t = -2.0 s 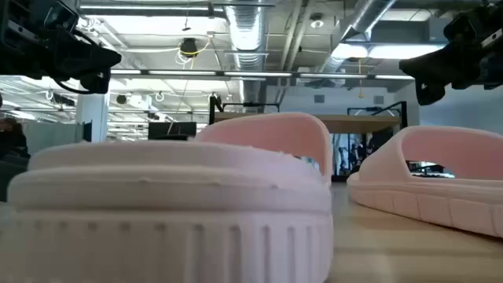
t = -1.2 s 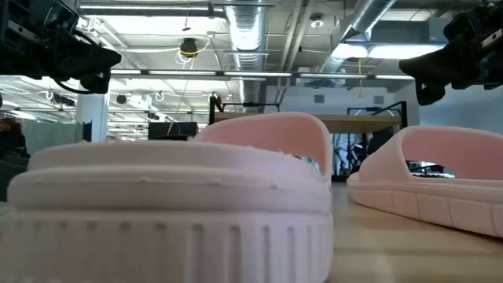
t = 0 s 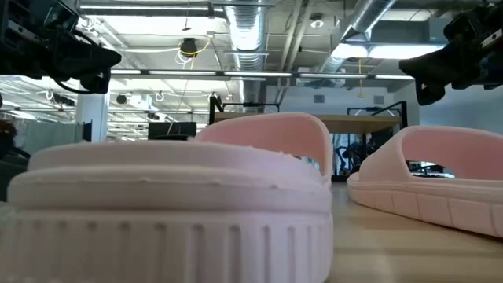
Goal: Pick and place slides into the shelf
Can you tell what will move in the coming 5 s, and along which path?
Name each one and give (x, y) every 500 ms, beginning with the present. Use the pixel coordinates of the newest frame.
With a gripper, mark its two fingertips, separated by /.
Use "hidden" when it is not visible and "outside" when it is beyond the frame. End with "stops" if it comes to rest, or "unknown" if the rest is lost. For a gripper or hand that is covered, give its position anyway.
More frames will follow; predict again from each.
robot's left gripper: (118, 59)/(118, 59) (118, 58)/(118, 58) (130, 44)/(130, 44) (136, 69)/(136, 69) (135, 31)/(135, 31) (150, 29)/(150, 29) (173, 90)/(173, 90) (168, 115)/(159, 116) (169, 146)/(151, 151) (176, 164)/(162, 170) (182, 131)/(182, 131)
robot's right gripper: (399, 67)/(398, 67) (398, 67)/(398, 67) (401, 29)/(400, 30) (401, 22)/(401, 23) outside/(389, 0) outside outside outside outside outside outside

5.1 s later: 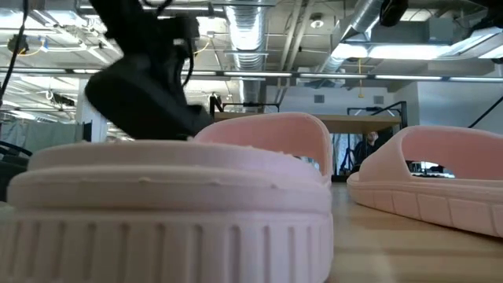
black slide sandal: (154, 110) (212, 51) (263, 55) (284, 86) (281, 94) (282, 98) (282, 100) (282, 103) stops
robot's left gripper: (187, 114)/(187, 114) (225, 30)/(225, 30) (267, 57)/(267, 57) (282, 88)/(282, 88) (279, 89)/(279, 89) (280, 92)/(280, 92) (280, 97)/(281, 99) (279, 96)/(281, 100) (279, 95)/(282, 101) (286, 73)/(290, 79) (238, 23)/(238, 20)

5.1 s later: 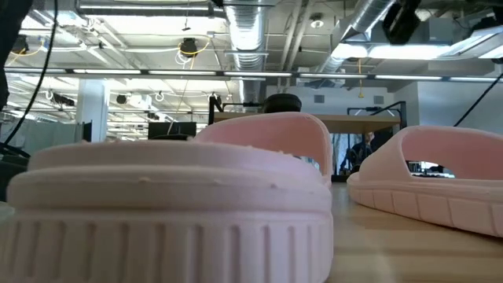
robot's left gripper: (222, 8)/(221, 1) outside outside outside outside outside outside outside outside outside outside
robot's right gripper: outside outside (184, 25)/(189, 35) (148, 1)/(156, 15) (125, 51)/(137, 57) (132, 87)/(146, 91) (128, 97)/(167, 106) (152, 112)/(182, 115) (164, 120)/(187, 121) (169, 154)/(192, 152) (179, 156)/(197, 155)

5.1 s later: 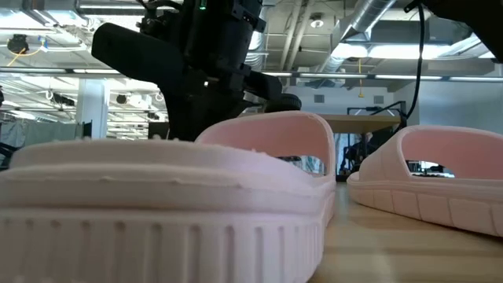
black slide sandal: hidden (138, 163) (126, 117) (134, 101) (141, 104) (174, 128) (162, 143) (149, 157) (152, 163) (153, 167) (154, 167)
robot's right gripper: (181, 156)/(197, 155) (194, 152)/(195, 152) (184, 107)/(184, 107) (185, 60)/(185, 60) (185, 79)/(185, 79) (199, 102)/(199, 102) (192, 123)/(192, 123) (188, 131)/(188, 131) (180, 131)/(191, 130) (177, 149)/(199, 147) (203, 154)/(216, 152)

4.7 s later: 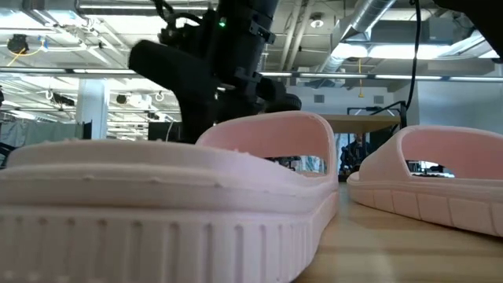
black slide sandal: (153, 167) (155, 167) (137, 86) (198, 35) (248, 9) (270, 1) (315, 10) (338, 28) (342, 50) (338, 75) (335, 86)
robot's right gripper: (190, 154)/(214, 151) (203, 149)/(205, 149) (194, 109)/(194, 109) (225, 42)/(225, 42) outside outside outside (361, 36)/(361, 36) (360, 47)/(360, 47) (336, 71)/(336, 71) (335, 82)/(335, 82)

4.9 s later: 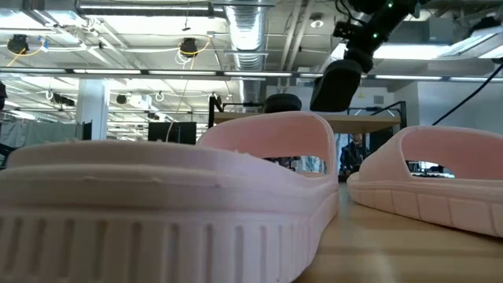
black slide sandal: (336, 85) (331, 89) (329, 94) (327, 96) (327, 101) (328, 105) (327, 106) (325, 107) stops
robot's right gripper: (333, 81)/(333, 81) (327, 89)/(327, 89) (325, 90)/(325, 90) (320, 97)/(320, 97) (320, 98)/(320, 98) (322, 100)/(322, 99) (319, 101)/(319, 101) (314, 110)/(314, 109) (318, 106)/(318, 105) (316, 103)/(316, 101) (314, 101)/(315, 98)

